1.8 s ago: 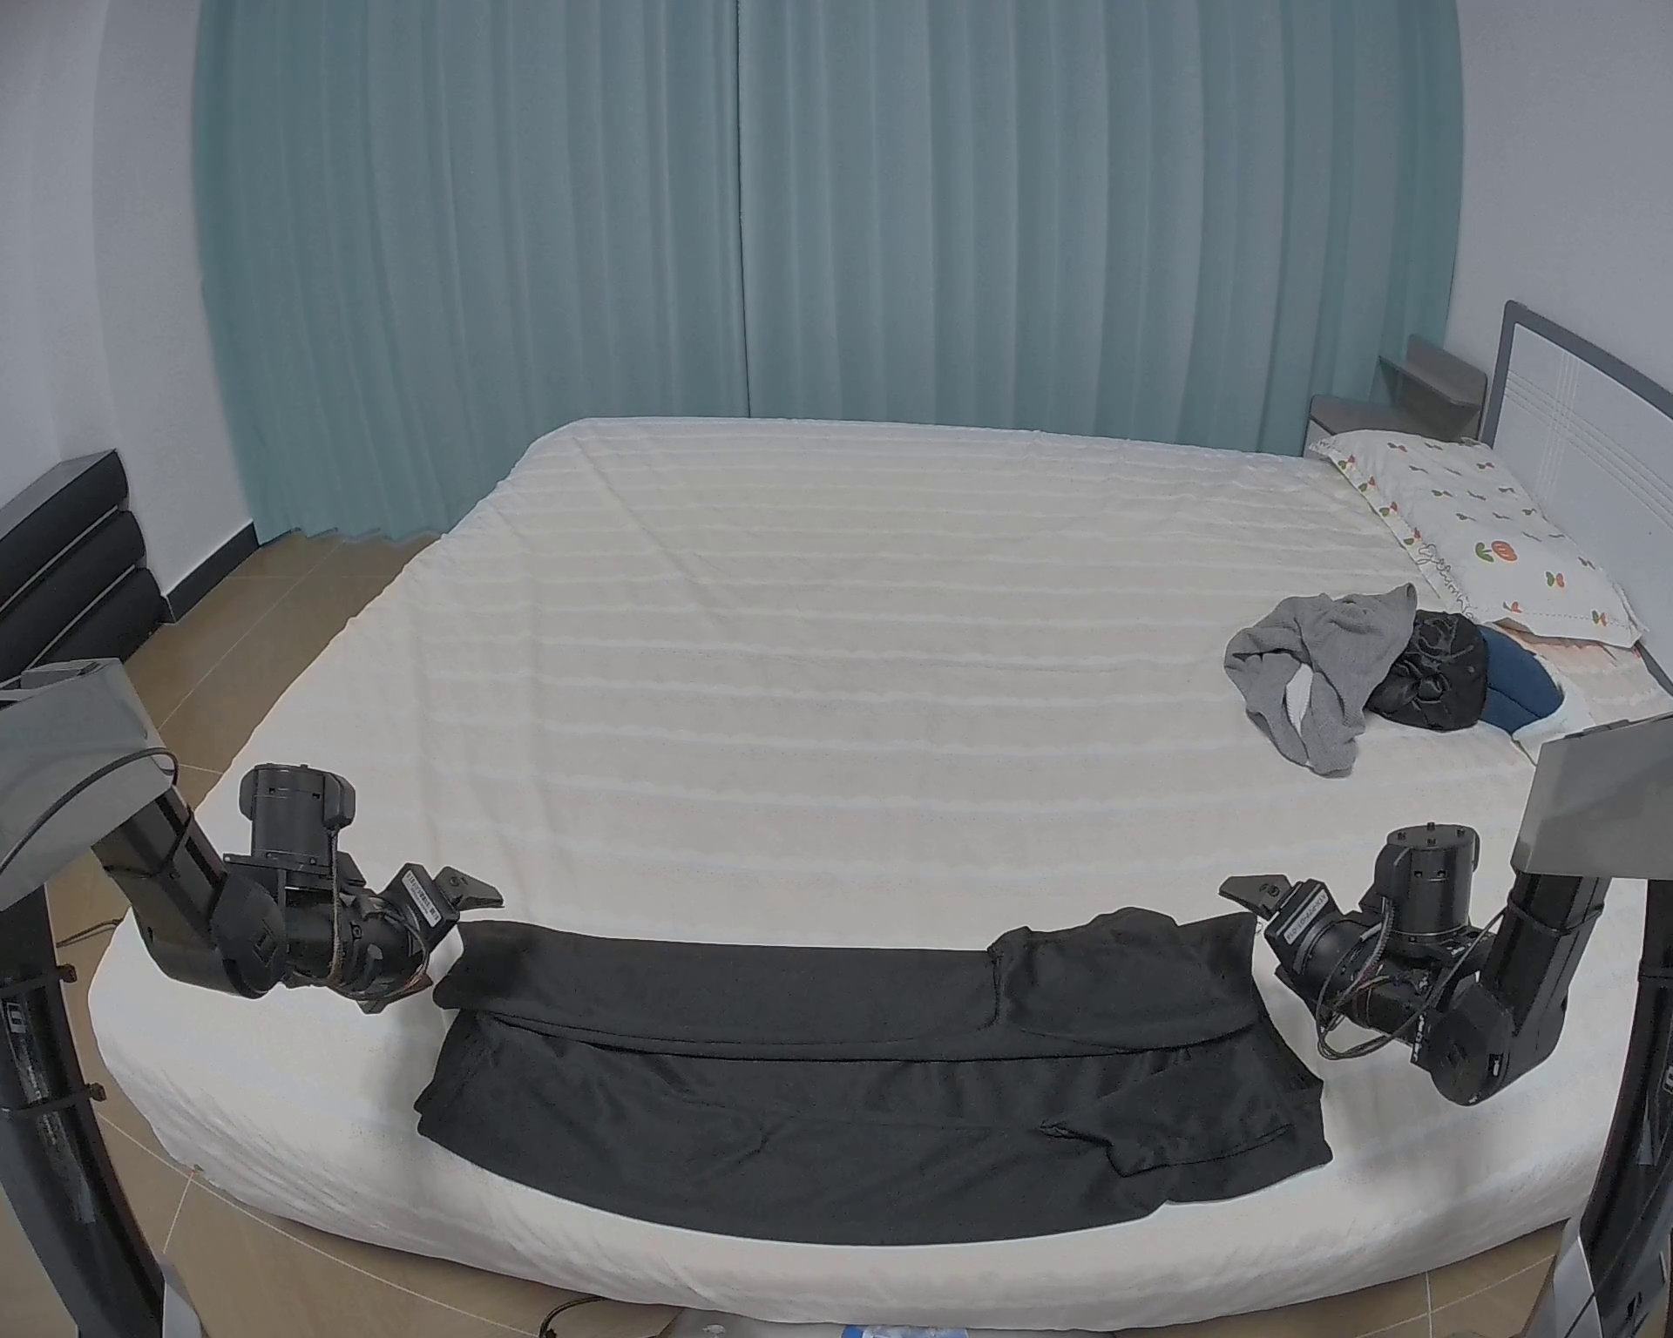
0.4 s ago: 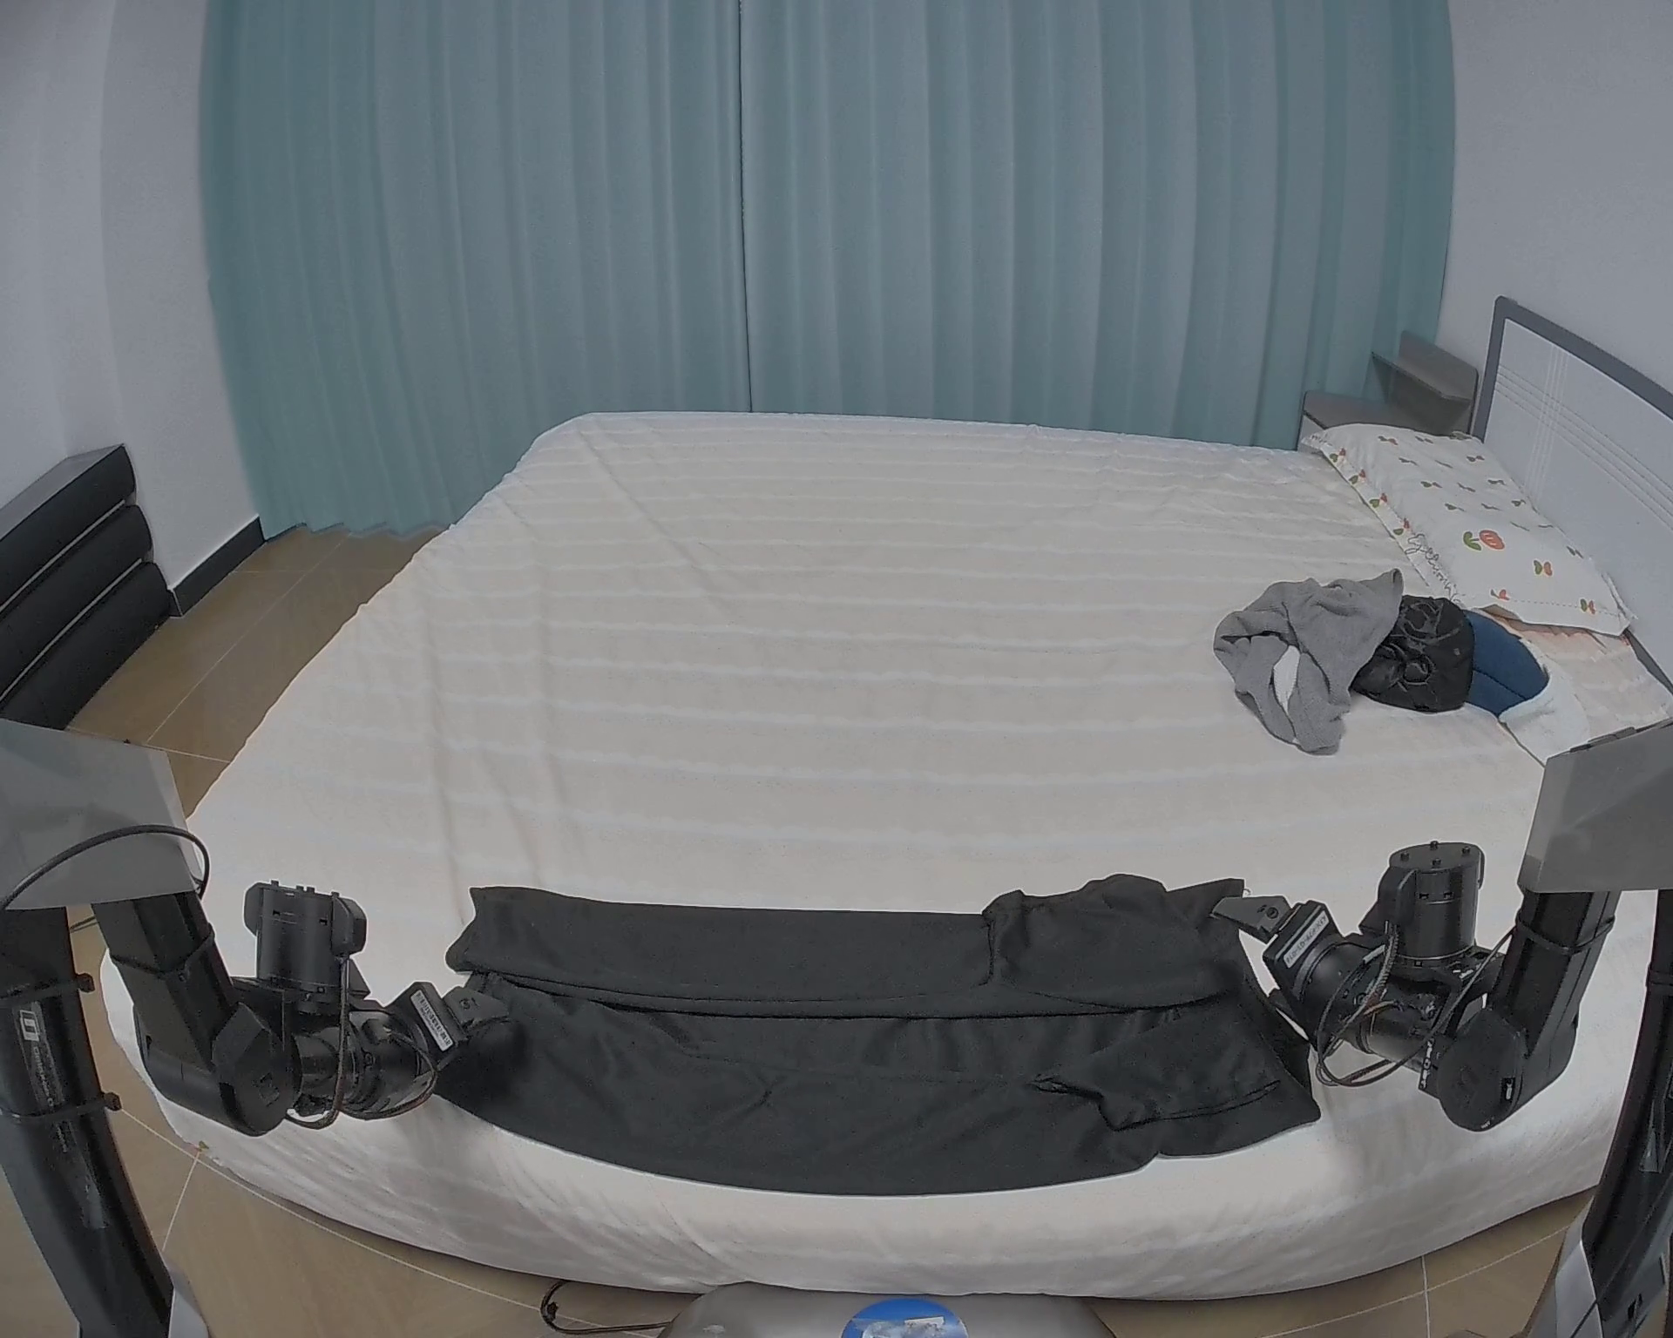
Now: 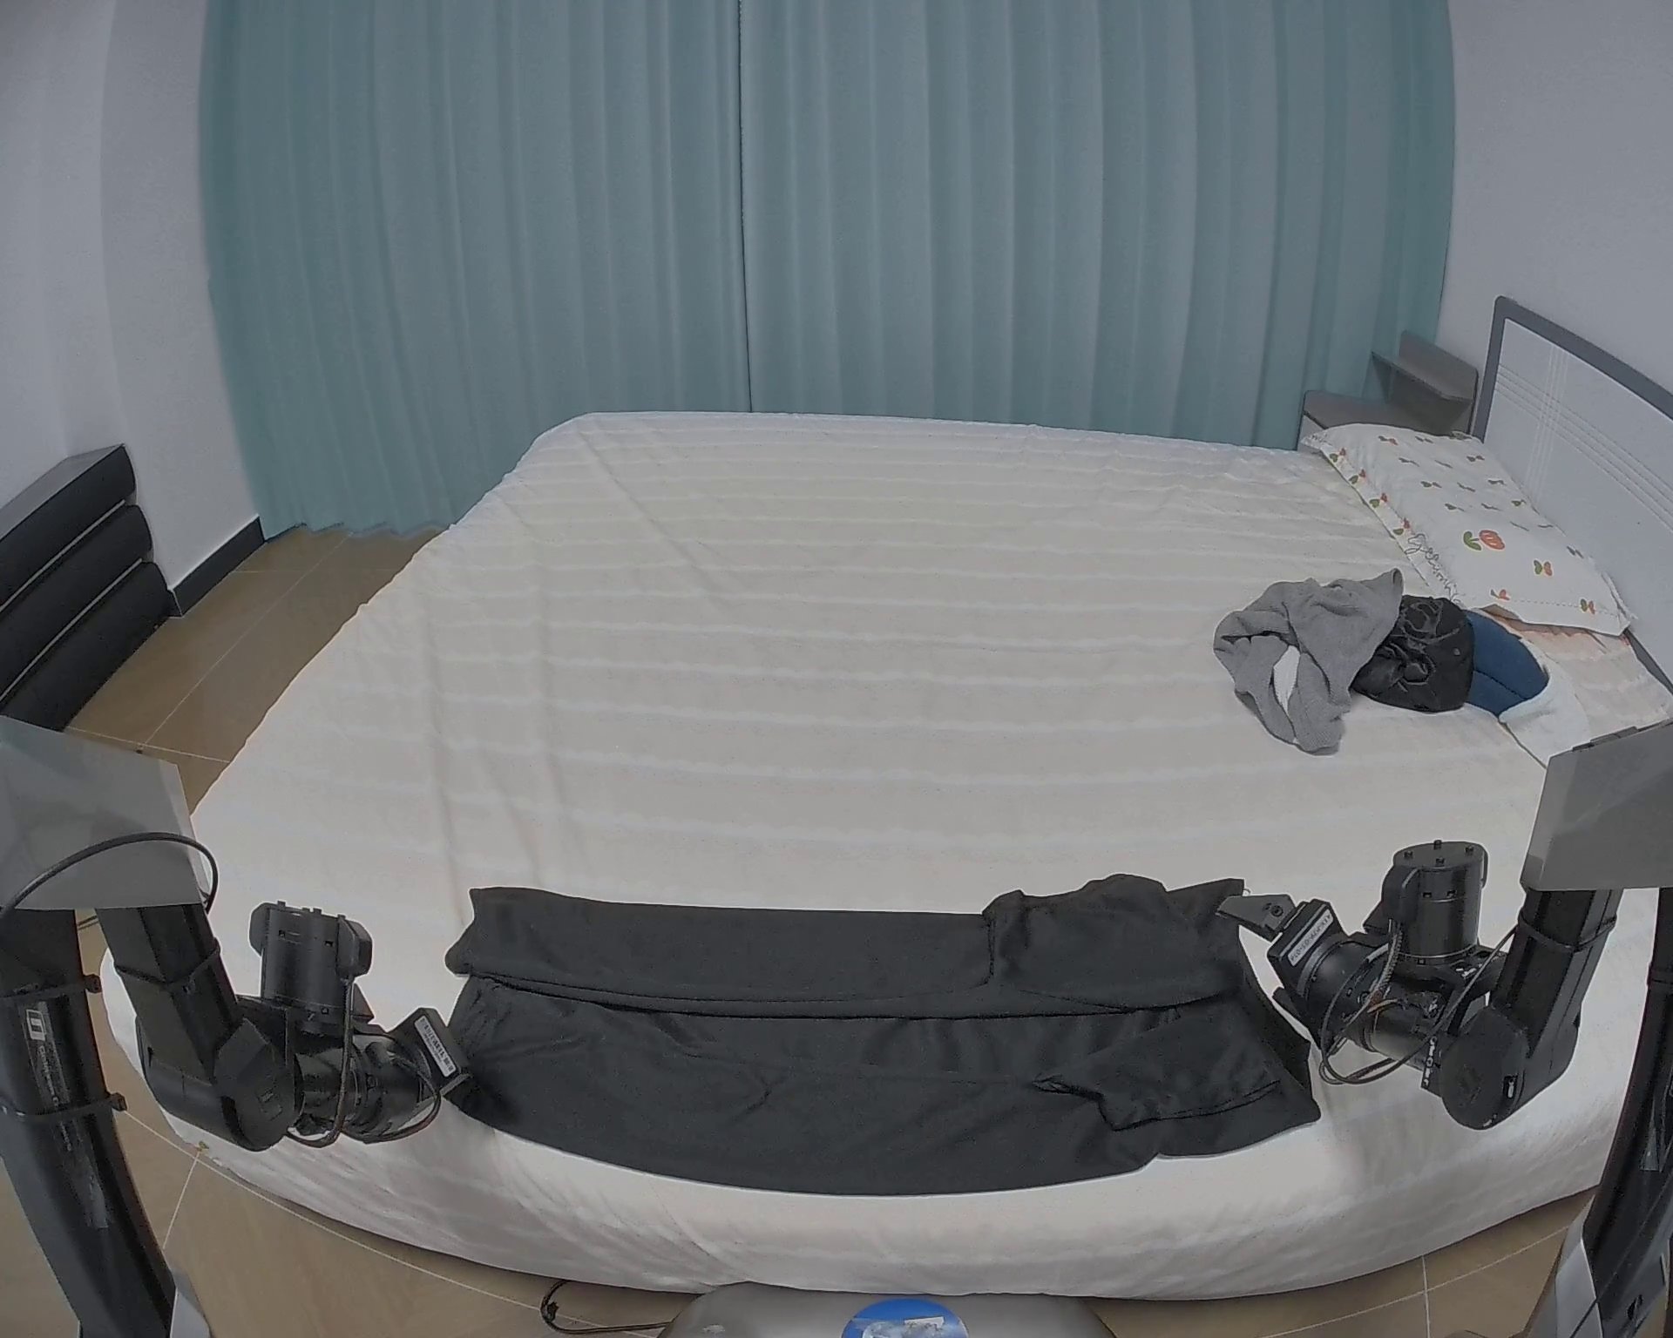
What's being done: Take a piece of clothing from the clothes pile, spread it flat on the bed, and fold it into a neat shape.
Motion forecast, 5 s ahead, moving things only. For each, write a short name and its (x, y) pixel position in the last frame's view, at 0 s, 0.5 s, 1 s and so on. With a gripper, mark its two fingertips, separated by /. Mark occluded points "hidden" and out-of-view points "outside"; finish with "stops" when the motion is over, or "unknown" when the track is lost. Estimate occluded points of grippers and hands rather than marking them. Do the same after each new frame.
robot's left gripper: (459, 1076)/(465, 1071) (437, 1101)/(442, 1097) (382, 1083)/(461, 1022) (428, 990)/(505, 930) (457, 1013)/(542, 969) (468, 1017)/(544, 978) (489, 1012)/(494, 1010) (487, 1016)/(492, 1013) (486, 1012)/(491, 1009) (470, 1000)/(476, 997) (463, 995)/(468, 991)
robot's right gripper: (1231, 897)/(1280, 982) (1232, 901)/(1282, 986) (1236, 894)/(1285, 979) (1233, 892)/(1281, 977) (1231, 891)/(1278, 976) (1228, 889)/(1277, 970) (1193, 949)/(1256, 1005) (1184, 979)/(1255, 1017) (1221, 1005)/(1226, 1007) (1236, 962)/(1239, 964) (1236, 930)/(1239, 933)

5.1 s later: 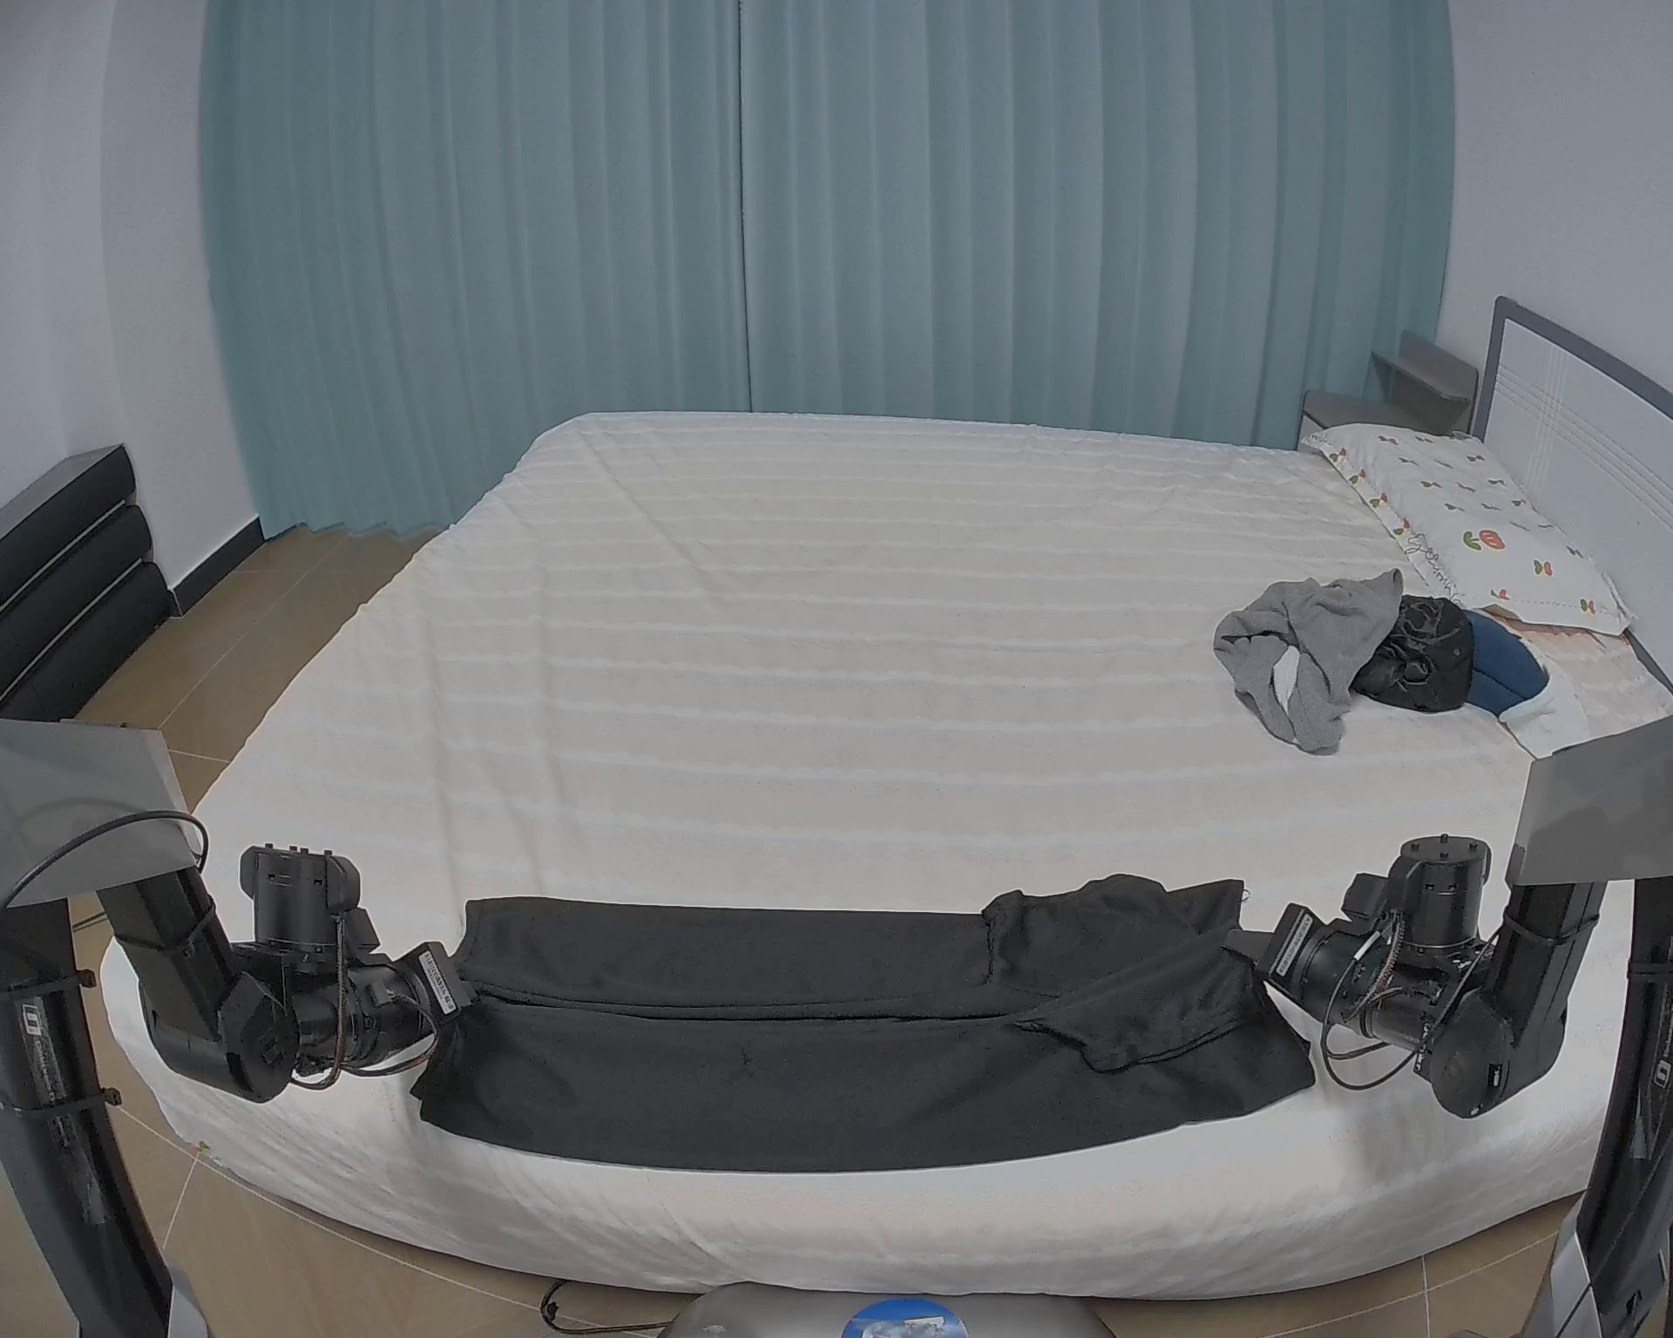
robot's left gripper: (464, 996)/(469, 993) (472, 991)/(477, 988) (477, 992)/(486, 985) (425, 1013)/(497, 952) (424, 960)/(488, 888) (455, 927)/(517, 860) (476, 909)/(480, 906) (469, 911)/(476, 903) (444, 943)/(503, 871) (452, 961)/(521, 910) (456, 996)/(535, 962)
robot's right gripper: (1234, 927)/(1238, 930) (1225, 935)/(1229, 937) (1217, 954)/(1221, 957) (1206, 911)/(1263, 969) (1223, 911)/(1275, 976) (1213, 916)/(1264, 981) stops

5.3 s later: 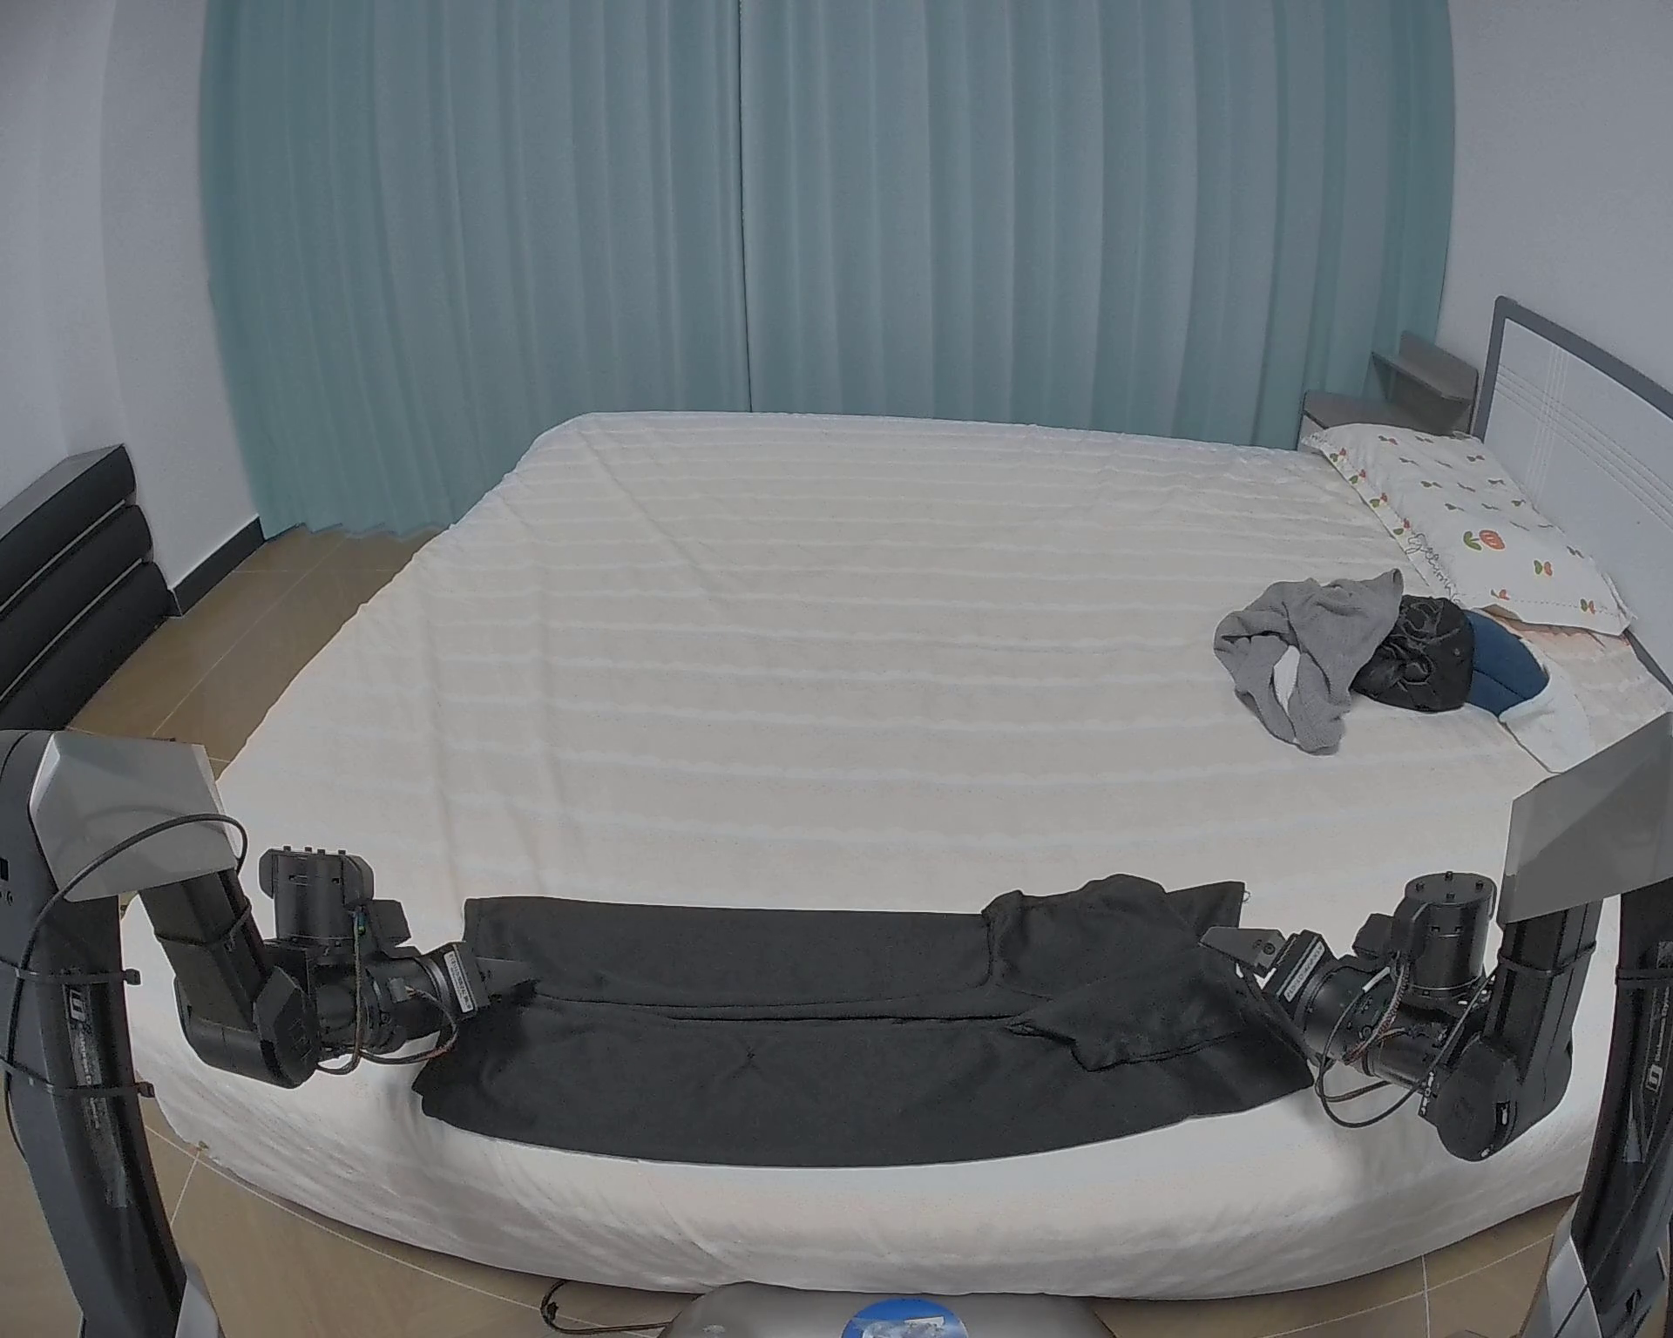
black T-shirt: (870, 1024) (869, 1024) (866, 1015) (847, 1005) (815, 999) (784, 993) (732, 989) (683, 994) stops
robot's left gripper: (479, 994)/(530, 973) (486, 982)/(492, 980) (483, 975)/(489, 972) (485, 948)/(491, 945) (489, 931)/(494, 927) (524, 910)/(531, 907) (614, 880)/(621, 877) (728, 880)/(736, 878) (777, 914)/(825, 901) (722, 936)/(842, 890) (621, 997)/(723, 922)

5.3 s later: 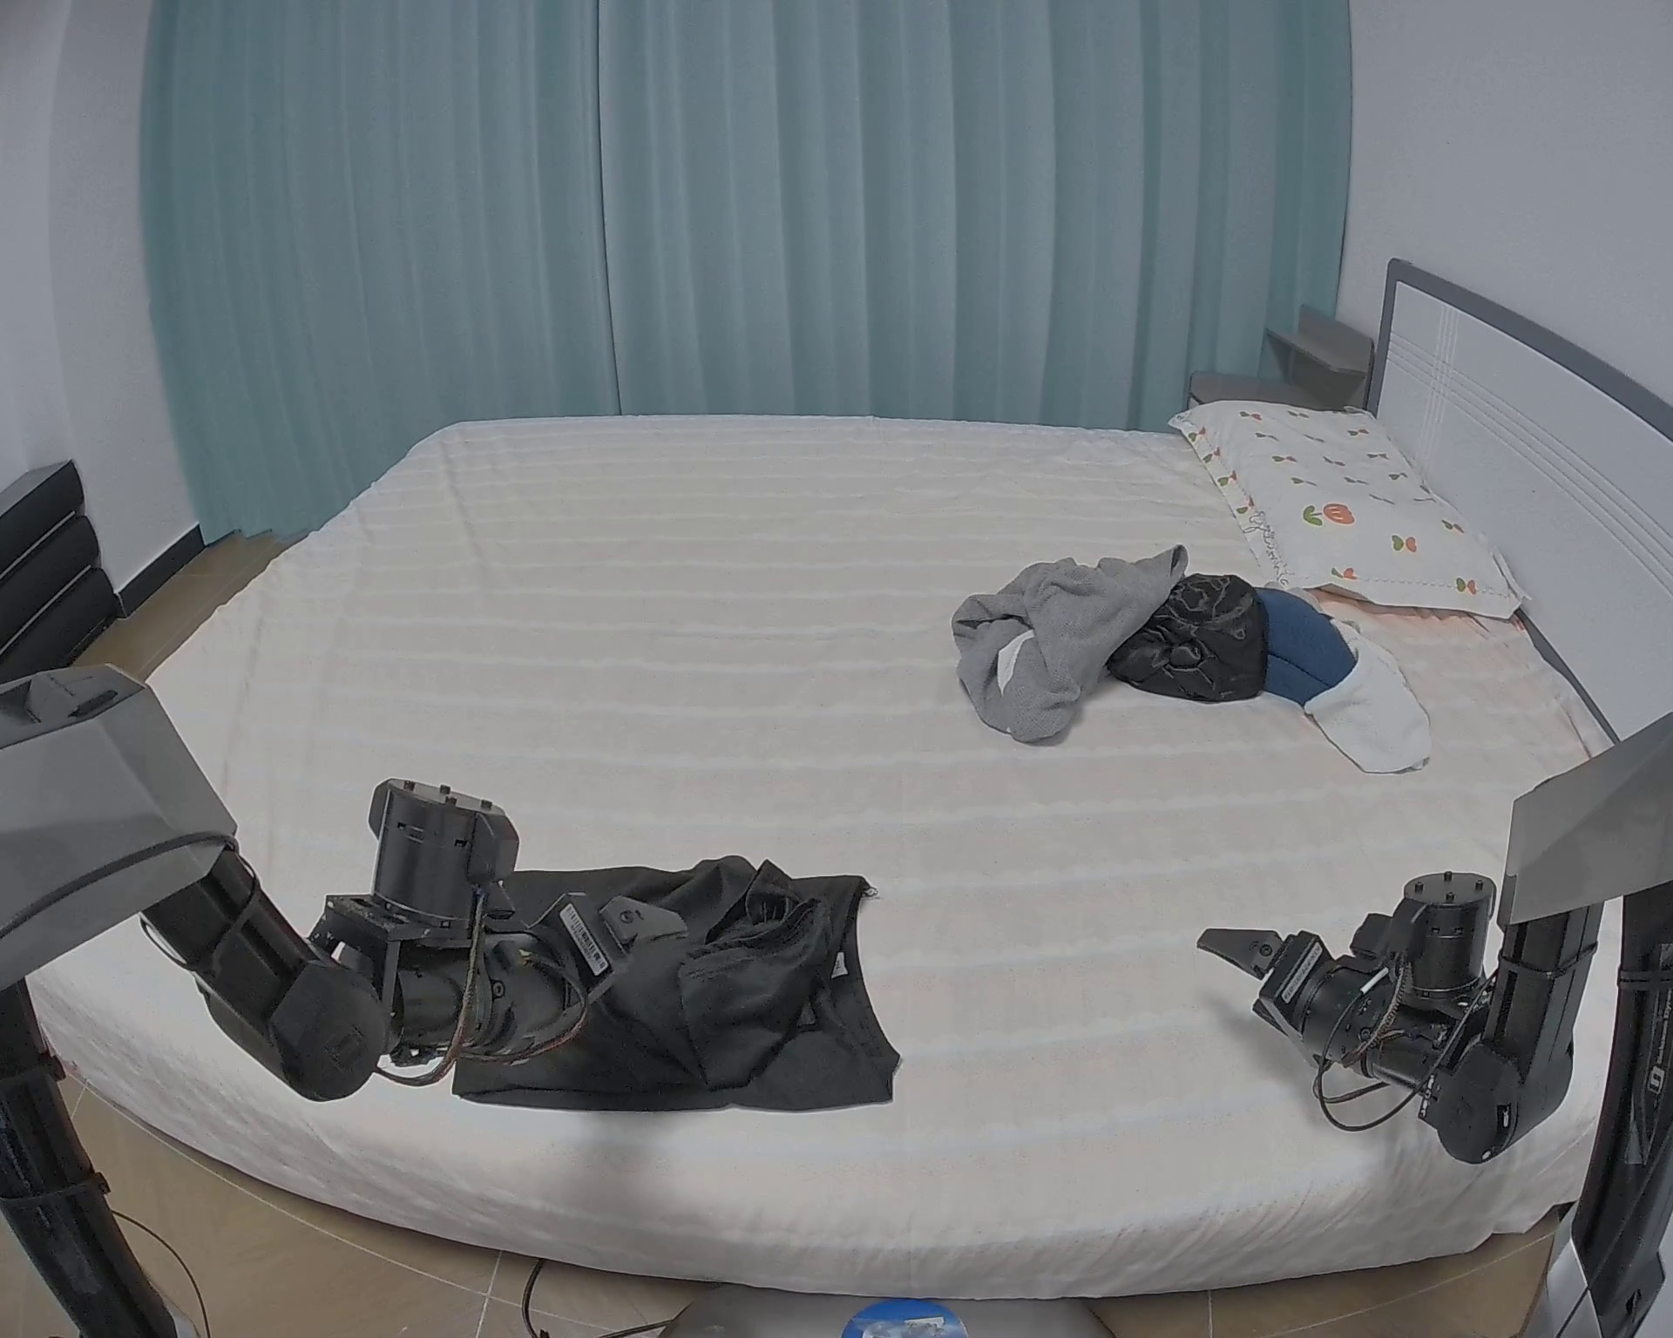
black T-shirt: (674, 990) (714, 976) (753, 962) (825, 956) (948, 954) (993, 962) (999, 964) (999, 964) (1002, 981) (1005, 1003) (1006, 1018)
robot's left gripper: (588, 1009)/(678, 929) (569, 1021)/(650, 933) (525, 996)/(593, 902) (508, 989)/(567, 892) (512, 998)/(573, 903) (516, 1004)/(577, 911) (517, 1006)/(578, 913) (516, 1006)/(578, 914) (517, 1007)/(580, 915) (514, 1013)/(583, 929) (514, 1015)/(583, 932)
robot's right gripper: (1208, 928)/(1260, 994) (1204, 931)/(1256, 996) (1189, 926)/(1259, 977) (1143, 939)/(1241, 957) (1051, 919)/(1164, 924) (1035, 916)/(1154, 912) (1112, 923)/(1227, 923) (1198, 989)/(1307, 994) (1184, 916)/(1287, 944) (1008, 919)/(1115, 951) (1011, 898)/(1112, 933)

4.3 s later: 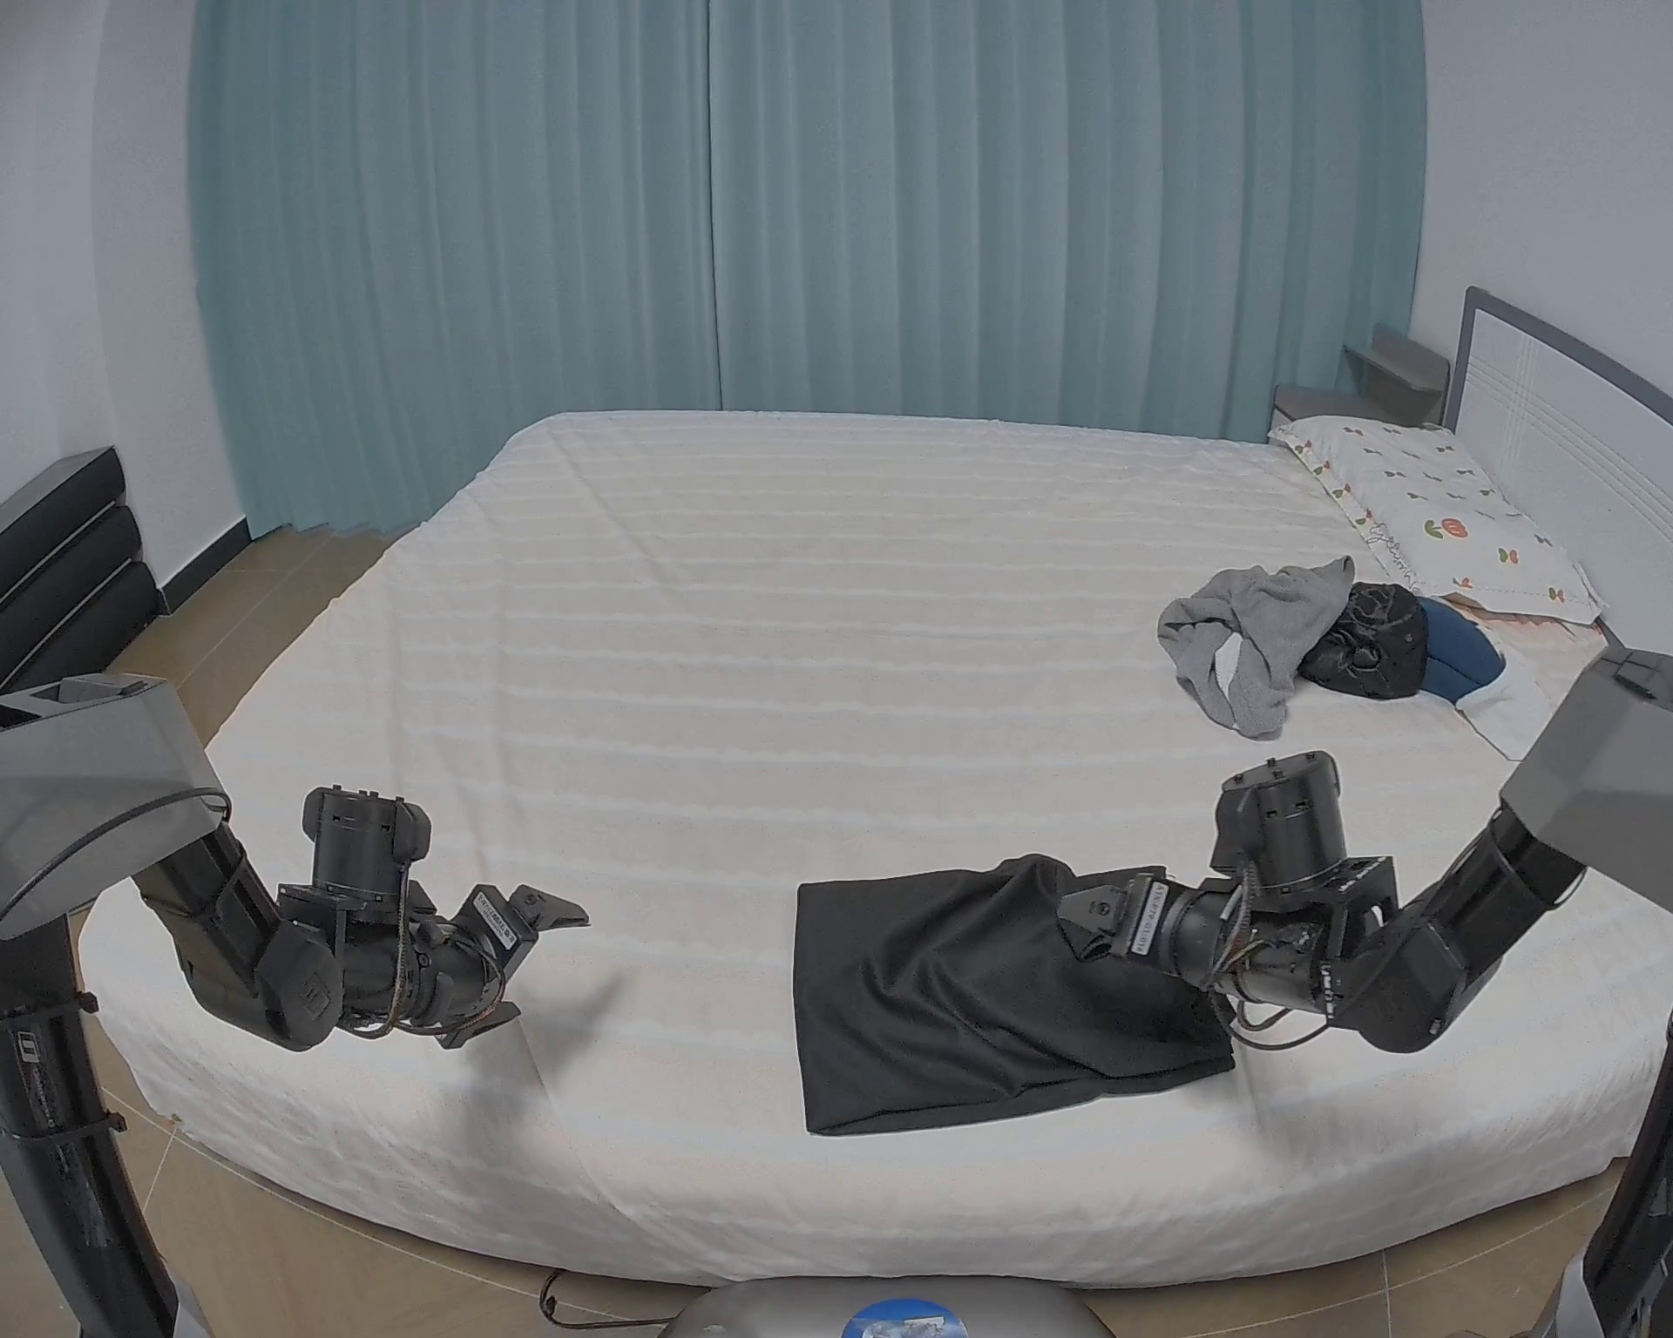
robot's right gripper: (1072, 891)/(1178, 928) (982, 926)/(1088, 956) (1091, 858)/(1182, 901) (1147, 822)/(1225, 874) (1096, 860)/(1180, 907) (1157, 862)/(1161, 865) (1188, 857)/(1192, 861) (1157, 845)/(1221, 892) (1167, 957)/(1247, 990) (1207, 1017)/(1222, 1021) (1257, 1042)/(1261, 1042)

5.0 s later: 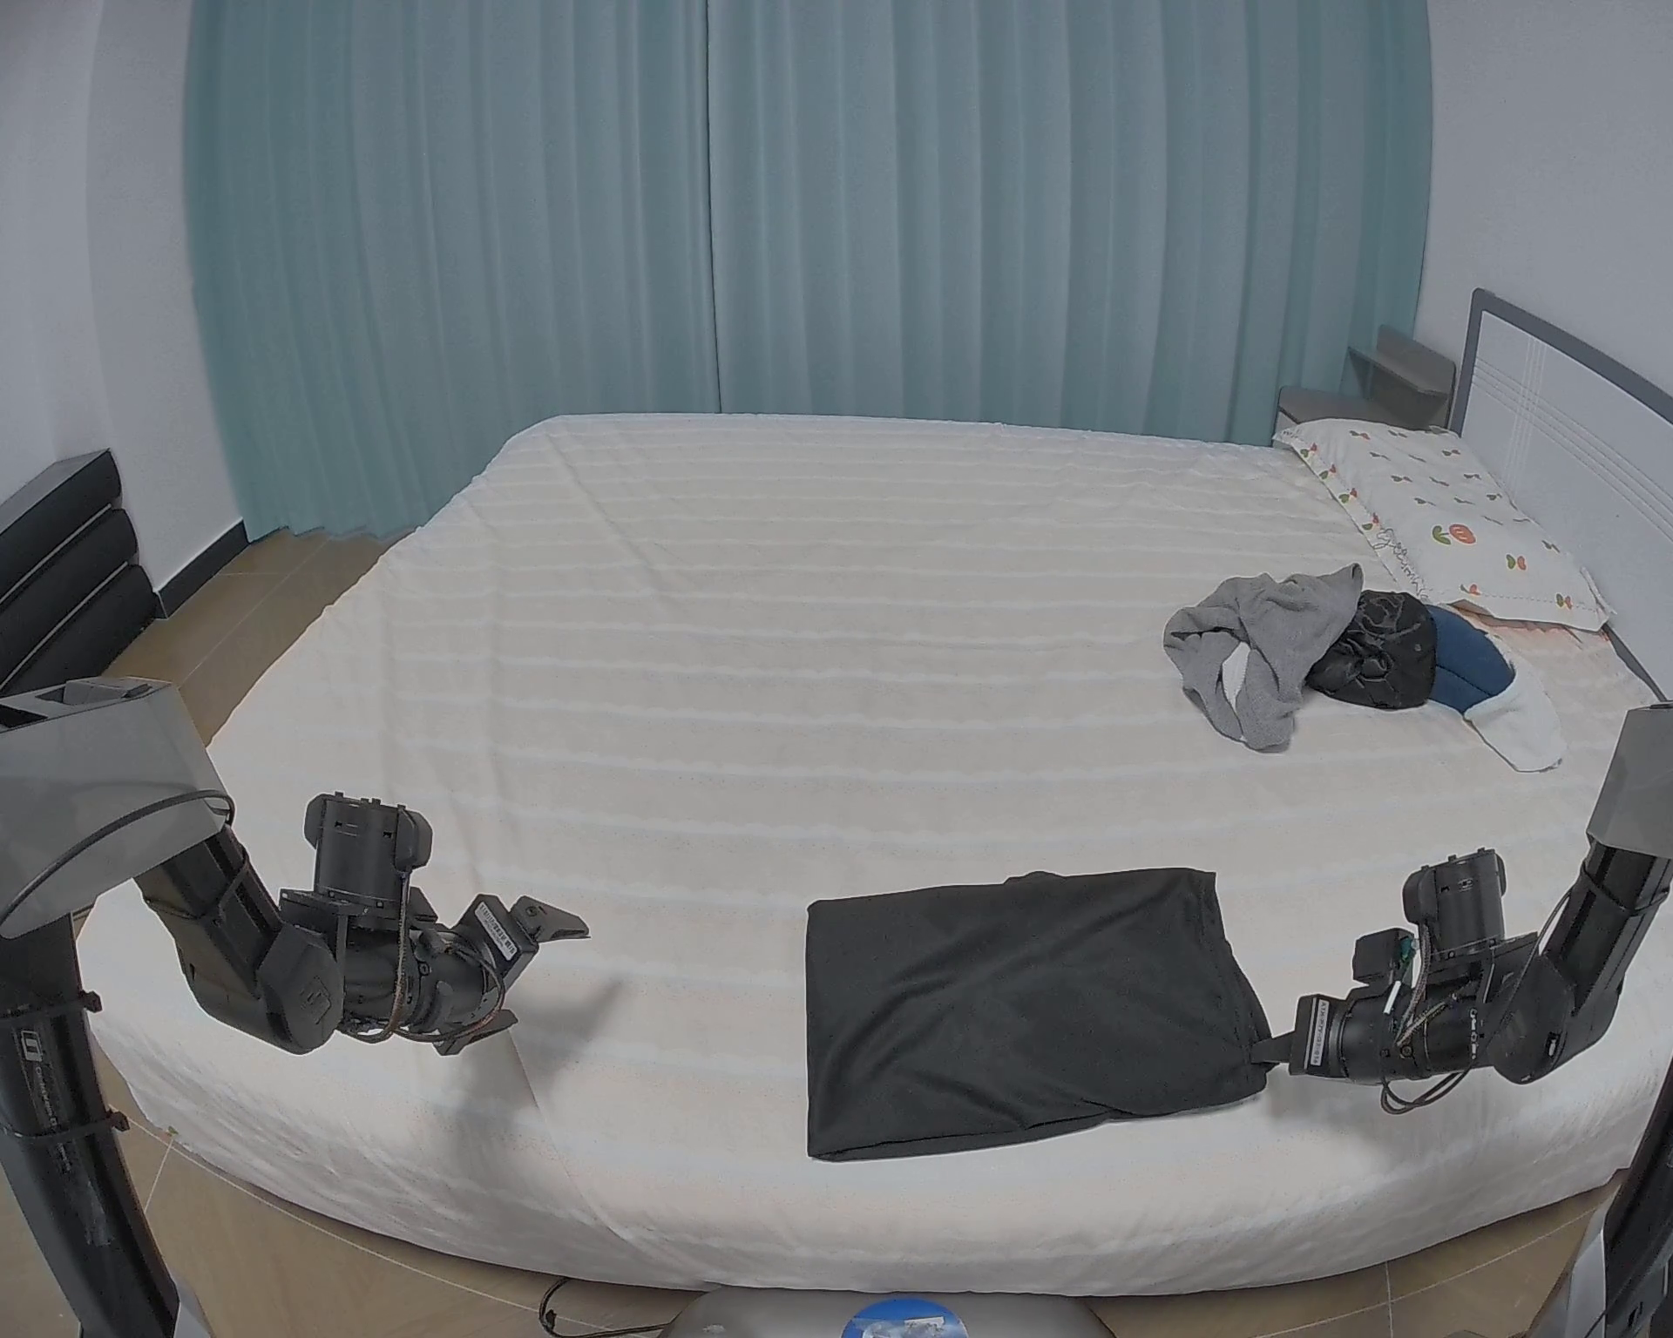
black T-shirt: (1025, 1011) (1026, 1013) (1027, 1014) (1027, 1014) (1027, 1014) (1033, 1009) (1030, 993) (1022, 979) (979, 978) (899, 987) (897, 1025)
robot's left gripper: (514, 1016)/(583, 931) (514, 1016)/(583, 932) (514, 1016)/(583, 932) (514, 1016)/(583, 932) (514, 1016)/(583, 932) (514, 1017)/(583, 933) (514, 1016)/(584, 933) (525, 1018)/(596, 934) (538, 1006)/(609, 921) (551, 973)/(625, 889) (605, 960)/(685, 882)
robot's right gripper: (1257, 1042)/(1261, 1042) (1266, 1062)/(1277, 1062) (1226, 923)/(1299, 965) (1173, 841)/(1238, 905) (1187, 864)/(1190, 868) (1204, 855)/(1207, 859) (1177, 826)/(1239, 890) (1197, 837)/(1262, 903) (1197, 862)/(1266, 924) (1159, 864)/(1232, 923) (1121, 861)/(1196, 918)

